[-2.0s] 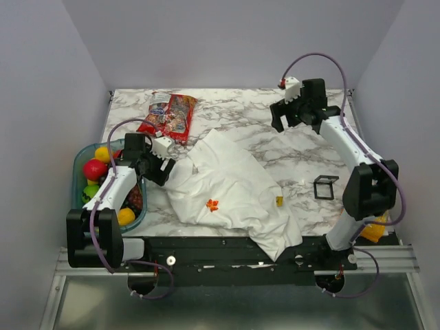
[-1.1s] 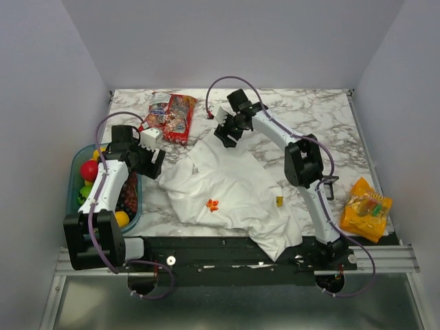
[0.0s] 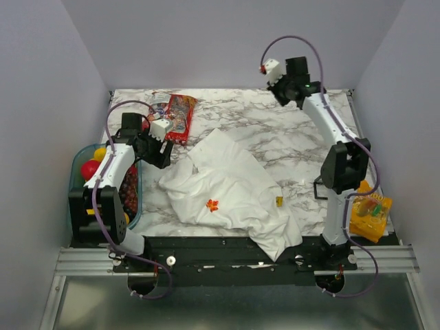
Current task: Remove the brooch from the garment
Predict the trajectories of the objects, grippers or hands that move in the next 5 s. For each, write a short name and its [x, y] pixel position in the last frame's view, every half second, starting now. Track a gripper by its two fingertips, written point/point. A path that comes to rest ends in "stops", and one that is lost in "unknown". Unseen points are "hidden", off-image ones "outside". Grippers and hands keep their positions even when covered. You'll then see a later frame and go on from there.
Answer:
white T-shirt: [230, 191] [230, 191] [230, 191] [242, 180] [261, 160] [272, 150] [272, 150] [270, 147] [242, 146] [234, 159] [234, 159]
orange maple-leaf brooch: [212, 205] [212, 205] [212, 205] [223, 188] [242, 159] [252, 144] [252, 144] [249, 143] [245, 134] hidden [243, 152]
robot's left gripper: [156, 155]/[170, 163] [163, 153]/[176, 162] [163, 158]/[176, 166] [163, 164]/[176, 172] [164, 152]/[177, 160] [190, 129]/[202, 135] [207, 122]/[218, 125] [210, 128]/[210, 128] [165, 161]/[165, 161] [162, 140]/[171, 144] [167, 137]/[177, 140]
robot's right gripper: [275, 98]/[275, 98] [241, 145]/[249, 132] [236, 150]/[241, 143] [237, 154]/[237, 154] [289, 113]/[289, 113] [286, 110]/[286, 110] [289, 112]/[289, 112] [292, 105]/[292, 105] [304, 115]/[304, 115] [303, 149]/[303, 149] [302, 142]/[302, 142]

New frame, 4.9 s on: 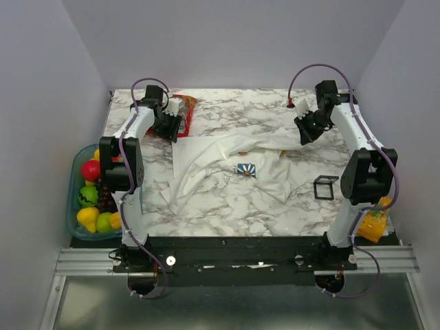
white T-shirt: [234, 159] [234, 159] [234, 159] [234, 159] [233, 158] [232, 130] [239, 113] [235, 137] [230, 163] [227, 179] [228, 183]
orange maple-leaf brooch: [243, 152] [243, 152] [243, 152] [243, 152] [243, 152] [245, 125] [261, 113] [271, 155] [262, 162] [252, 161] [247, 162]
robot's left gripper: [166, 138]/[176, 141] [156, 121]/[172, 126] [168, 142]/[179, 145] [175, 138]/[180, 139] [179, 139]/[179, 139] [151, 77]/[151, 77] [135, 67]/[135, 67] [110, 83]/[110, 83] [120, 92]/[120, 92] [150, 123]/[151, 123] [193, 117]/[201, 124]
robot's right gripper: [302, 143]/[302, 143] [301, 144]/[301, 144] [300, 145]/[300, 145] [299, 143]/[299, 143] [299, 141]/[299, 141] [306, 84]/[306, 84] [332, 59]/[332, 59] [362, 83]/[362, 83] [337, 93]/[337, 93] [292, 106]/[297, 101] [264, 112]/[267, 109]

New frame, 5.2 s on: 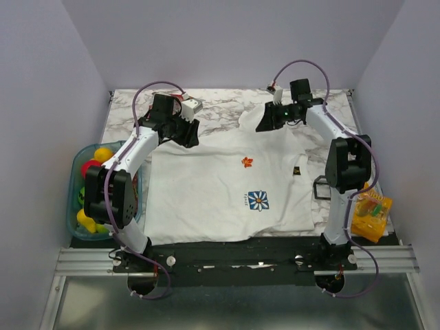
orange maple-leaf brooch: [247, 162] [247, 162] [247, 162] [246, 162] [245, 162] [244, 162] [245, 161] hidden hidden hidden [248, 153]
robot's left gripper: [191, 138]/[198, 143] [175, 164]/[183, 169] [174, 159]/[182, 163] [174, 159]/[182, 163] [182, 157]/[190, 163] [211, 153]/[217, 161] [235, 155]/[240, 165] [241, 157]/[245, 166] [241, 159]/[241, 159] [238, 157]/[238, 157] [245, 157]/[245, 157]
robot's right gripper: [256, 130]/[258, 130] [251, 149]/[253, 150] [252, 157]/[254, 157] [250, 161]/[253, 161] [249, 162]/[250, 162] [247, 160]/[247, 160] [246, 159]/[246, 159] [245, 158]/[245, 158] [245, 156]/[246, 159] [256, 142]/[258, 147] [274, 158]/[279, 155]

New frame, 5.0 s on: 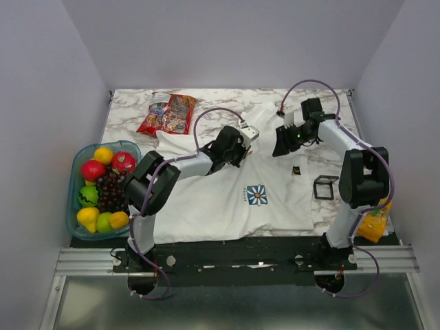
orange maple-leaf brooch: [248, 153] [244, 155] [240, 160] [238, 167] stops
robot's left gripper: [245, 156]/[245, 156] [241, 157]/[241, 157] [235, 162]/[235, 162] [235, 167]/[235, 167] stops
robot's right gripper: [273, 155]/[278, 152] [261, 160]/[266, 149] [253, 161]/[260, 152] [247, 161]/[252, 152] [245, 164]/[250, 157] [242, 164]/[249, 158] [237, 163]/[245, 158] stops

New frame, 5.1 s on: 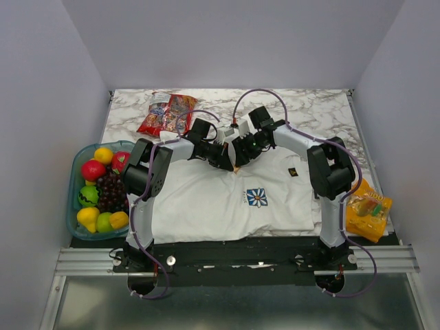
orange maple-leaf brooch: [236, 168] [236, 168] [236, 168] [236, 167] [232, 155] [225, 125] [220, 109] [215, 115] [212, 111] [210, 112] [209, 118]
robot's left gripper: [233, 169]/[233, 169] [233, 169]/[233, 169] [233, 169]/[233, 169] [233, 166]/[233, 166] [228, 155]/[228, 155] [217, 132]/[217, 132] [213, 82]/[213, 82] [213, 119]/[213, 119] [207, 112]/[207, 112] [205, 112]/[205, 112] [204, 117]/[204, 117]
robot's right gripper: [236, 166]/[243, 161] [236, 166]/[243, 161] [235, 167]/[243, 161] [241, 170]/[249, 164] [246, 167]/[253, 159] [258, 161]/[266, 152] [262, 99]/[272, 90] [259, 131]/[261, 126] [256, 141]/[256, 138] [276, 120]/[277, 119] [264, 130]/[266, 126]

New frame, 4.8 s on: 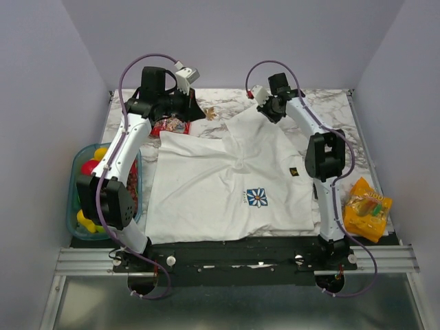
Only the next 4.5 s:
orange maple-leaf brooch: [210, 113] [208, 126] [207, 133] [214, 132] [219, 124] [221, 121] stops
robot's left gripper: [204, 115]/[204, 115] [203, 126]/[203, 126] [201, 134]/[201, 134] [209, 132]/[209, 132] [214, 123]/[214, 123] [215, 120]/[215, 120] [215, 120]/[215, 120] [214, 119]/[214, 119] [216, 121]/[216, 121] [217, 121]/[217, 121]
robot's right gripper: [270, 121]/[272, 119] [265, 144]/[265, 141] [275, 130]/[276, 129] [256, 113]/[259, 105] [240, 126]/[240, 119] [236, 131]/[237, 123] [230, 129]/[230, 121] [229, 127]/[229, 118] [228, 123]/[228, 114] [226, 122]/[226, 114]

